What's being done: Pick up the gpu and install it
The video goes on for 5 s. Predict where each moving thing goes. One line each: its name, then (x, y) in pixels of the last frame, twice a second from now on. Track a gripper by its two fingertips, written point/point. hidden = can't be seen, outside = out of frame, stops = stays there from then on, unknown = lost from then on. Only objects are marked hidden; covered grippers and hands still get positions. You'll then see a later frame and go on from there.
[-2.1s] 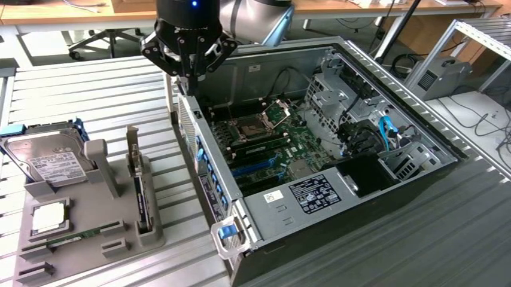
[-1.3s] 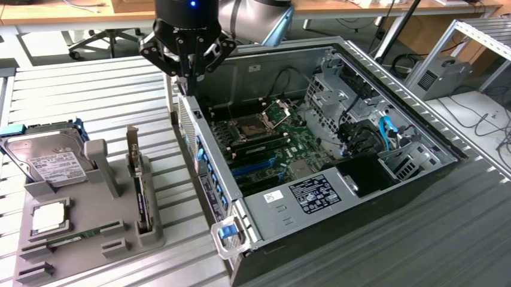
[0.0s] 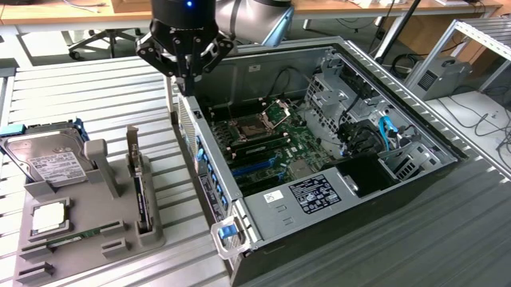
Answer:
gripper: (239, 88)/(239, 88) (238, 88)/(238, 88) (237, 88)/(236, 88) (235, 88)/(235, 88) (234, 88)/(234, 88) (232, 88)/(232, 88) (230, 88)/(230, 89) (228, 89)/(228, 89) (227, 89)/(226, 89) stops

